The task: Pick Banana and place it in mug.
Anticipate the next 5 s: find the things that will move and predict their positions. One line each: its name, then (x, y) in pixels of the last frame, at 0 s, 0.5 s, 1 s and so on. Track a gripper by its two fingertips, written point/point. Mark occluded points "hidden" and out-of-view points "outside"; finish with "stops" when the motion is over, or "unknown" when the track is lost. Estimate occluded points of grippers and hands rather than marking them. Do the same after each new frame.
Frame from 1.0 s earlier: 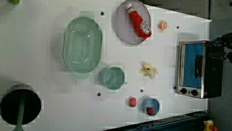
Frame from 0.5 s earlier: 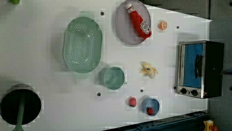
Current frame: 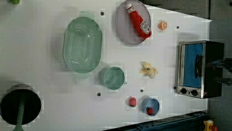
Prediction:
peeled toy banana: (149, 70) (149, 70) (149, 70) (150, 69) (152, 66) (165, 66) (186, 70) (176, 74) (153, 77) (126, 80) (114, 77)
black robot gripper: (207, 65)/(215, 79) (166, 70)/(177, 77) (153, 69)/(160, 71) (147, 69)/(150, 71) (150, 68)/(153, 69) (161, 69)/(165, 71) (182, 73)/(186, 75) (172, 79)/(177, 80) (150, 82)/(155, 83) (124, 85)/(128, 86) (110, 81)/(114, 80)

